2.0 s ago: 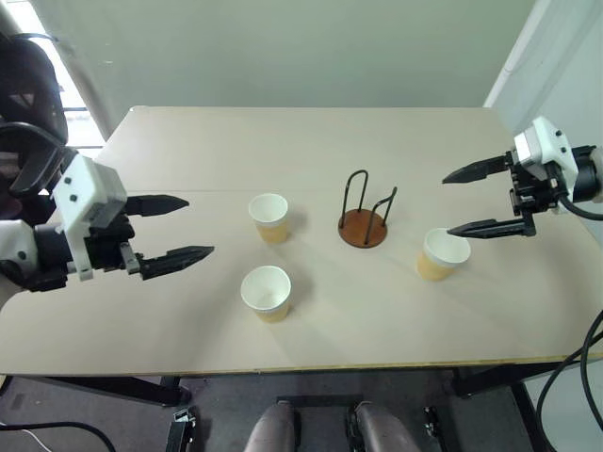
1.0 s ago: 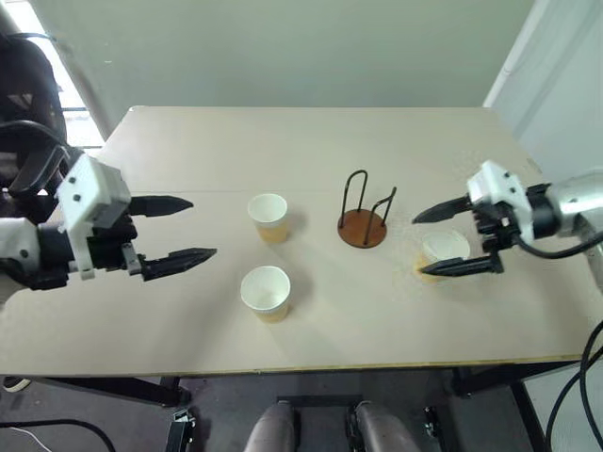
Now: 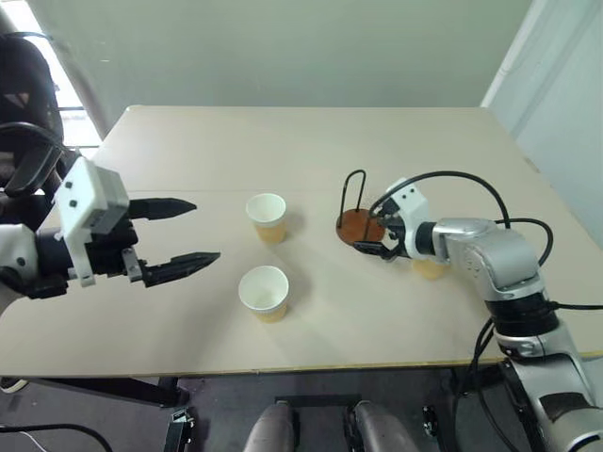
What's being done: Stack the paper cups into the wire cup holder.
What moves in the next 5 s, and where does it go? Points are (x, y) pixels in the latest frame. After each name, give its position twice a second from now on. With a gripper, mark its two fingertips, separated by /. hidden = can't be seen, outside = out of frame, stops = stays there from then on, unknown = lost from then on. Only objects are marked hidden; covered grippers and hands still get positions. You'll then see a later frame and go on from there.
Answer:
wire cup holder with wooden base: (364, 216) (364, 216) (357, 243) (346, 278) (341, 296) stops
yellow and white paper cup: (441, 254) (441, 254) (441, 254) (441, 254) (441, 254) (441, 254) (441, 254) (441, 254) (440, 253) (421, 211) (355, 236)
left gripper: (197, 206)/(221, 253) (189, 207)/(216, 254) (189, 206)/(216, 253) (196, 204)/(221, 252) (202, 204)/(224, 252) (212, 200)/(230, 251) (237, 217)/(245, 274) (237, 224)/(245, 284) (229, 229)/(240, 290) (226, 229)/(237, 290) (227, 233)/(238, 292)
right gripper: (369, 217)/(352, 244) (359, 204)/(348, 222) (359, 242)/(355, 248) (354, 279)/(355, 289) (351, 296)/(356, 312) (388, 278)/(405, 320) (444, 244)/(454, 295) (440, 245)/(445, 286) (444, 261)/(439, 274) (441, 212)/(424, 234) (379, 234)/(365, 264)

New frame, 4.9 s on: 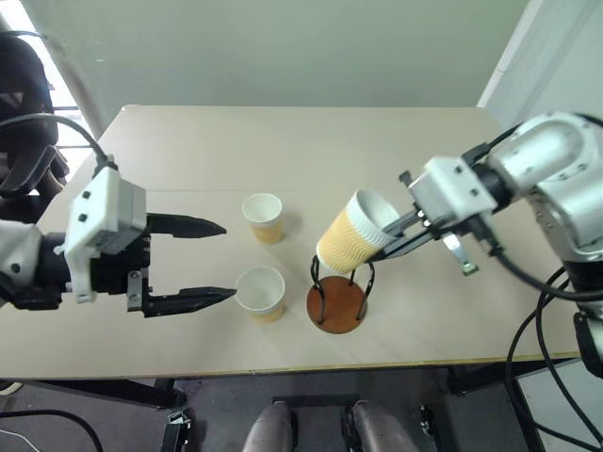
yellow and white paper cup: (356, 232) (351, 252) (341, 282) (340, 284) (340, 284) (340, 284) (340, 284) (346, 284) (351, 287) stops
yellow and white paper cup: (265, 293) (265, 293) (265, 293) (264, 293) (259, 295) (257, 295) (256, 297) (283, 204) (337, 220) (353, 260) (350, 252)
left gripper: (227, 232)/(237, 290) (229, 240)/(239, 300) (229, 241)/(239, 301) (237, 264)/(239, 323) (256, 292)/(244, 348) (259, 297)/(244, 344) (255, 309)/(256, 318) (278, 212)/(284, 225) (328, 227)/(331, 242) (343, 269)/(343, 281) (342, 262)/(342, 274)
right gripper: (382, 230)/(367, 261) (368, 253)/(359, 279) (353, 265)/(365, 288) (374, 217)/(400, 274) (470, 142)/(481, 222) (496, 147)/(500, 233) (494, 146)/(496, 231) (497, 137)/(495, 219) (506, 138)/(498, 218) (517, 141)/(505, 223) (515, 146)/(502, 227)

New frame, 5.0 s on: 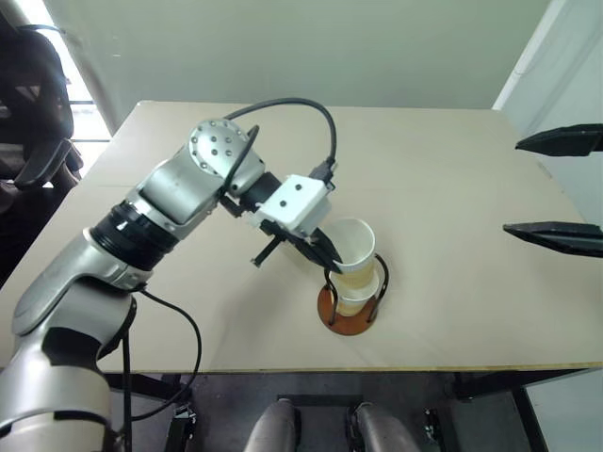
yellow and white paper cup: (350, 252) (357, 281) (357, 281) (360, 282) (361, 282) (361, 282) (361, 282) (361, 282) (358, 286) (350, 286) (348, 286)
yellow and white paper cup: hidden (278, 219) (278, 219) (278, 219) (279, 210) (301, 169) (352, 257) (353, 259) (357, 276) (350, 280) (349, 280)
left gripper: (342, 262)/(342, 274) (363, 245)/(326, 286) (285, 198)/(279, 238) (283, 214)/(281, 244) (280, 215)/(284, 226) (295, 172)/(305, 186) (342, 263)/(344, 281) (345, 265)/(345, 281) (364, 257)/(343, 283) (334, 208)/(316, 256) (211, 219)/(216, 268)
right gripper: (515, 146)/(502, 227) (512, 151)/(499, 230) (511, 146)/(497, 227) (508, 149)/(495, 228) (509, 151)/(497, 229) (509, 153)/(497, 232) (514, 150)/(500, 229) (522, 153)/(506, 232) (520, 153)/(504, 232) (497, 178)/(487, 243) (489, 188)/(493, 250)

